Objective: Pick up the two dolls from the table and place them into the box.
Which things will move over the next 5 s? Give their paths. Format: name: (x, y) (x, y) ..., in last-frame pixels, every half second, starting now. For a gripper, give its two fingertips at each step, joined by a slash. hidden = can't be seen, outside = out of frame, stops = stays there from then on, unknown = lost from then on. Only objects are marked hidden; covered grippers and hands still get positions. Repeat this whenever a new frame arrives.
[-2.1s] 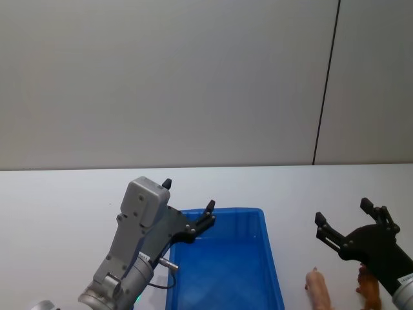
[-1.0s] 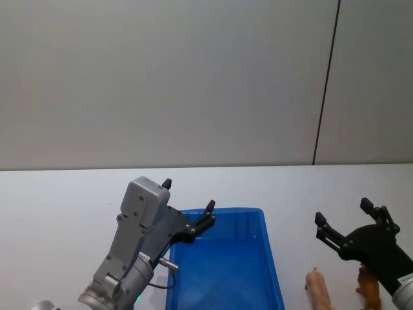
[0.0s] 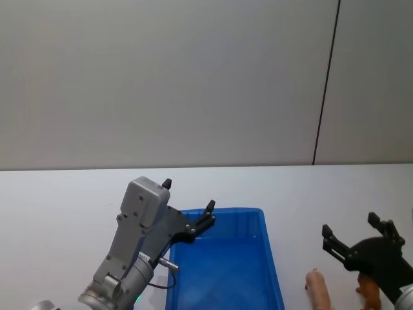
brown toy lion: (369, 287) (369, 287) (369, 287) (369, 286) (366, 282) (353, 254) (323, 226) (271, 227) (211, 267) (205, 277) (209, 277)
robot's right gripper: (325, 230)/(368, 218) (339, 251)/(383, 242) (349, 270)/(393, 263) (351, 287)/(387, 284) (357, 292)/(373, 291) (348, 262)/(363, 260) (316, 236)/(330, 231) (270, 229)/(283, 223) (217, 238)/(239, 223) (215, 243)/(248, 222) (245, 240)/(283, 223)

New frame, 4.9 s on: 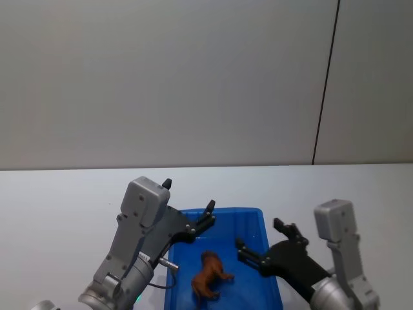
pink toy pig: hidden (318, 292) (318, 292) (317, 292) (317, 291) (315, 284) (303, 251) (267, 229) (248, 261) (244, 269) (245, 269)
robot's right gripper: (237, 240)/(274, 223) (277, 245)/(319, 233) (303, 266)/(346, 256) (300, 285)/(341, 275) (300, 297)/(330, 290) (306, 291)/(321, 287) (293, 258)/(309, 252) (258, 235)/(273, 228) (226, 236)/(253, 222) (236, 234)/(273, 219) (276, 235)/(317, 224)

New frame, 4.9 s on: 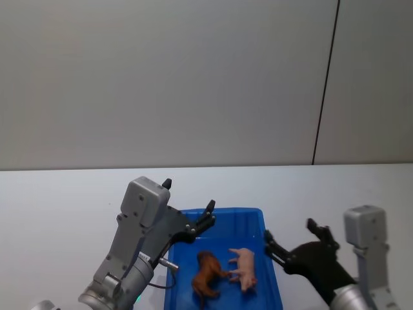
blue ball: (121, 305) (121, 305) (121, 305) (121, 305) (121, 305) (121, 305) (121, 305) (121, 300) (123, 280) (145, 242) (179, 223)
robot's left gripper: (168, 182)/(209, 202) (167, 183)/(208, 203) (151, 192)/(193, 210) (122, 219)/(165, 232) (105, 247)/(148, 258) (96, 274)/(139, 284) (103, 294)/(133, 301) (112, 299)/(125, 302) (116, 273)/(127, 276) (138, 237)/(146, 240) (172, 218)/(182, 224)
robot's right gripper: (268, 234)/(309, 222) (294, 238)/(337, 229) (302, 239)/(346, 231) (304, 240)/(348, 232) stops

